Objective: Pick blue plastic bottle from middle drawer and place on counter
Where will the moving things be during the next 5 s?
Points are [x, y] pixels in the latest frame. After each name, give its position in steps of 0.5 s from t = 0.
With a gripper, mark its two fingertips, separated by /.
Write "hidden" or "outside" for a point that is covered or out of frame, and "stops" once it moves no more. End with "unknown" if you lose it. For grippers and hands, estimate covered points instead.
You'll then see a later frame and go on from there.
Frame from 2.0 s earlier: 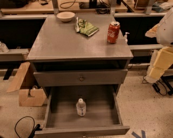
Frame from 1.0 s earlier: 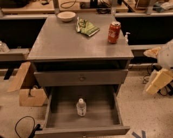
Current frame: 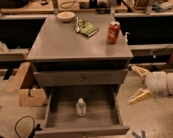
clear plastic bottle with blue label: [81, 108] [81, 108] [81, 108] [81, 108] [81, 108] [81, 108] [81, 108] [80, 108] [77, 110] [81, 108] [87, 88]
white gripper with yellow fingers: [132, 67]/[128, 103] [129, 71]/[124, 106] [118, 81]/[111, 114] [106, 88]/[99, 119] [96, 91]/[89, 119] [90, 92]/[84, 119] [85, 95]/[79, 120] [79, 99]/[75, 117] [74, 103]/[72, 114] [78, 100]/[76, 111] [84, 80]/[82, 91]

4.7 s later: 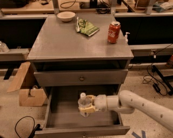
clear plastic bottle with blue label: [84, 105] [89, 80] [84, 54] [65, 36] [45, 26] [35, 31] [33, 35] [33, 37] stops
white gripper with yellow fingers: [81, 97]/[79, 108] [86, 71]/[83, 82] [81, 46]/[77, 56] [61, 27]/[57, 35] [39, 19]/[34, 25] [31, 24]/[25, 31] [28, 28]/[23, 36] [29, 30]/[23, 38] [29, 29]/[23, 39] [29, 29]/[22, 41] [35, 26]/[21, 49]

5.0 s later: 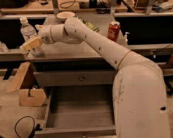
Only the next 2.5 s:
white gripper with yellow fingers: [35, 26]/[21, 49] [37, 20]/[24, 42] [46, 9]/[37, 31] [62, 0]/[55, 18] [82, 0]/[75, 11] outside

